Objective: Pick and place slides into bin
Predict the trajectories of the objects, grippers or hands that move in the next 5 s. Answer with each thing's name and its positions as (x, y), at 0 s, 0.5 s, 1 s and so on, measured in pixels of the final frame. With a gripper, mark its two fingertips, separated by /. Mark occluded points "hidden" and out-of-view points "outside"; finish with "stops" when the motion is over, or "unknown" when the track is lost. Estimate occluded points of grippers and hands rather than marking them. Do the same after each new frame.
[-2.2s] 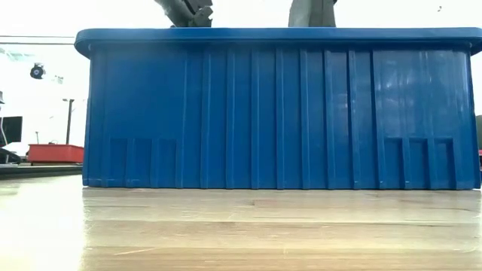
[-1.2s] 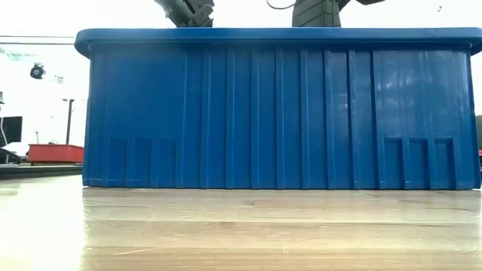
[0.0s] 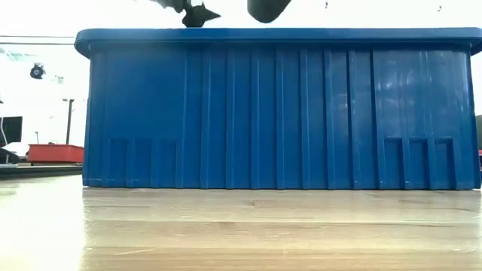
dark slide sandal: (269, 3) hidden hidden hidden hidden hidden hidden hidden (261, 11) hidden hidden
left gripper: (221, 16)/(205, 4) outside outside outside outside outside outside outside (243, 17)/(242, 18) (261, 58)/(267, 53) (247, 77)/(256, 73)

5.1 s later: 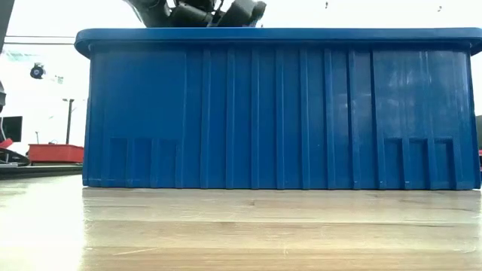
left gripper: (245, 81)/(254, 77) (252, 87)/(261, 83) (252, 84)/(263, 81) (248, 83)/(261, 79) (238, 79)/(267, 74) (232, 67)/(264, 61) (232, 38)/(257, 34) (257, 2)/(245, 2) outside outside (201, 6)/(191, 8)

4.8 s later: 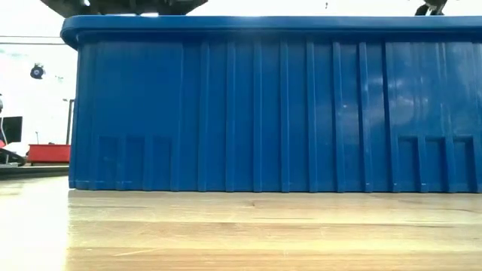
left gripper: (208, 1)/(196, 4) (191, 13)/(185, 15) (170, 11)/(166, 15) outside outside outside (132, 28)/(128, 31) (130, 24)/(127, 28) (134, 30)/(130, 34) (139, 43)/(135, 47) (141, 49)/(137, 53)

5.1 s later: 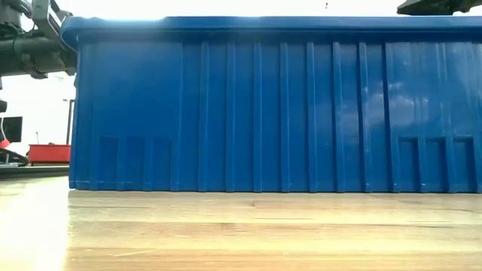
right gripper: (398, 8)/(397, 12) outside outside (392, 0)/(390, 3) (393, 0)/(392, 4) (392, 8)/(390, 13) (393, 11)/(391, 16) (395, 10)/(392, 14) stops

